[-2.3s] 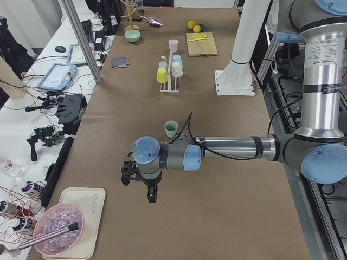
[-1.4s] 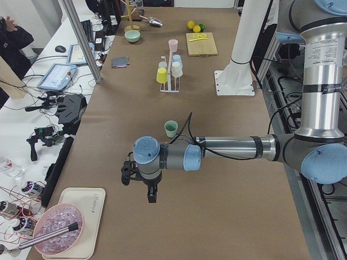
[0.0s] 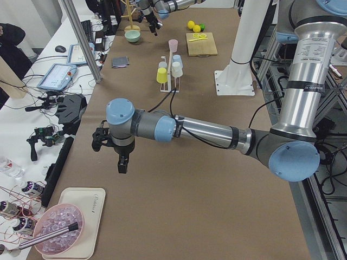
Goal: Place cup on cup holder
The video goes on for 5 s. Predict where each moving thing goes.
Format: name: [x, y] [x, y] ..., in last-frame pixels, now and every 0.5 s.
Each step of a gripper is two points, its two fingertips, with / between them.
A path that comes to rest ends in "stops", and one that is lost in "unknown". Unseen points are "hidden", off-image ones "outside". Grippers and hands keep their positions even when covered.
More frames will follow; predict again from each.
pink cup: [173, 45] [173, 45] [173, 45] [173, 45] [173, 45] [173, 45] [173, 45] [173, 45] [171, 44] [163, 39] [156, 35]
left gripper: [123, 173]/[123, 169] [114, 158]/[116, 148] [106, 143]/[109, 126] [120, 136]/[123, 121] [134, 129]/[137, 116] [147, 126]/[149, 114] [155, 128]/[158, 116] [161, 132]/[164, 121] [167, 135]/[169, 124] [170, 136]/[172, 125] [172, 136]/[174, 126]
right gripper: [156, 35]/[157, 32] [157, 40]/[159, 35] [159, 45]/[162, 39] [163, 46]/[165, 40] [166, 46]/[168, 40] [170, 47]/[170, 41] [172, 48]/[172, 42] [173, 49]/[173, 43] [172, 48]/[172, 42] [163, 42]/[165, 36] [155, 36]/[157, 31]

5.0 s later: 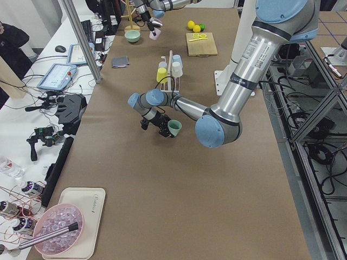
green cup: [173, 128] [155, 124] [136, 120] [118, 115] [105, 101] [103, 85] [120, 69] [145, 63] [160, 60] [165, 60] [169, 60]
pink cup: [155, 34] [156, 27] [158, 21] [159, 15] [164, 21] [167, 25] [166, 27] [162, 31] [159, 35] [158, 40] [157, 45]
left gripper: [172, 136]/[174, 126] [152, 133]/[154, 122] [131, 129]/[134, 119] [112, 123]/[115, 113] [102, 108]/[105, 97] [101, 91]/[104, 80] [117, 75]/[122, 63] [142, 68]/[147, 57] [157, 65]/[162, 54] [162, 65]/[167, 54] [167, 65]/[171, 54]
right gripper: [155, 36]/[156, 30] [155, 29]/[157, 24] [155, 23]/[158, 18] [156, 18]/[159, 13] [161, 23]/[163, 17] [163, 26]/[166, 21] [162, 28]/[165, 23] [158, 32]/[161, 26] [155, 36]/[159, 31] [154, 41]/[158, 35] [153, 46]/[156, 40]

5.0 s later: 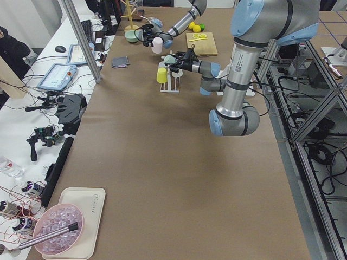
green cup: [170, 60] [170, 62] [171, 65] [174, 73] hidden hidden hidden hidden hidden [175, 76] [175, 76]
pink cup: [157, 45] [160, 48] [163, 53] [162, 58] stops
left gripper: [167, 65]/[171, 54] [167, 67]/[171, 56] [167, 68]/[171, 57] [165, 70]/[169, 58] [157, 71]/[161, 59] [142, 71]/[146, 59] [127, 71]/[131, 60] [117, 82]/[121, 73] [110, 99]/[113, 92] [102, 116]/[105, 112] [113, 135]/[116, 132]
right gripper: [153, 46]/[156, 41] [156, 50]/[159, 44] [158, 52]/[161, 46] [155, 50]/[159, 44] [153, 49]/[157, 43] [152, 48]/[154, 43] [151, 47]/[151, 42] [153, 45]/[153, 40] [157, 41]/[158, 38] [162, 38]/[163, 35] [164, 31]/[165, 28]

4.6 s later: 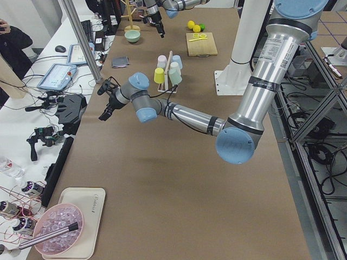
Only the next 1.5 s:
left gripper: [101, 119]/[104, 116] [117, 139]/[119, 136] [133, 159]/[134, 156] [147, 177]/[147, 173]
right gripper: [163, 37]/[164, 34] [164, 29]/[165, 26] [166, 21]/[166, 18] [167, 14]/[168, 11]

